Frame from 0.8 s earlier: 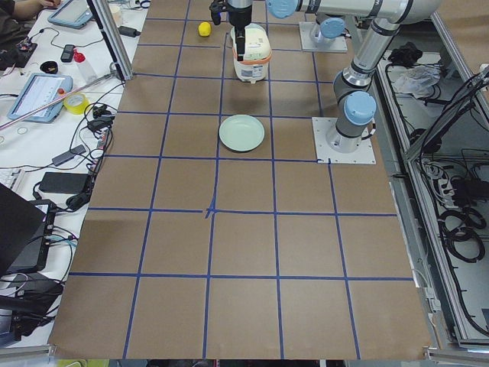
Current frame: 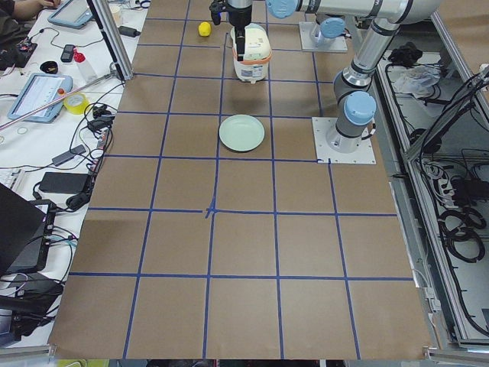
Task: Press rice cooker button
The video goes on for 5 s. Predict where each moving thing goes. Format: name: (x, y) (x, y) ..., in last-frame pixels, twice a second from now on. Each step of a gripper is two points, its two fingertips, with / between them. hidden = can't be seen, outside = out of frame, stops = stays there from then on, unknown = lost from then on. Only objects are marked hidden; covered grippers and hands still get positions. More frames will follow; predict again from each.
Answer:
white rice cooker lid: (251, 41) (251, 41) (251, 41) (251, 41) (251, 41) (251, 41) (254, 38) (256, 34) (259, 31) stops
right gripper: outside outside outside (244, 10)/(244, 8) (249, 20)/(249, 19) (252, 28)/(252, 27) (250, 25)/(250, 23) (247, 18)/(247, 17) (244, 12)/(244, 11) outside outside

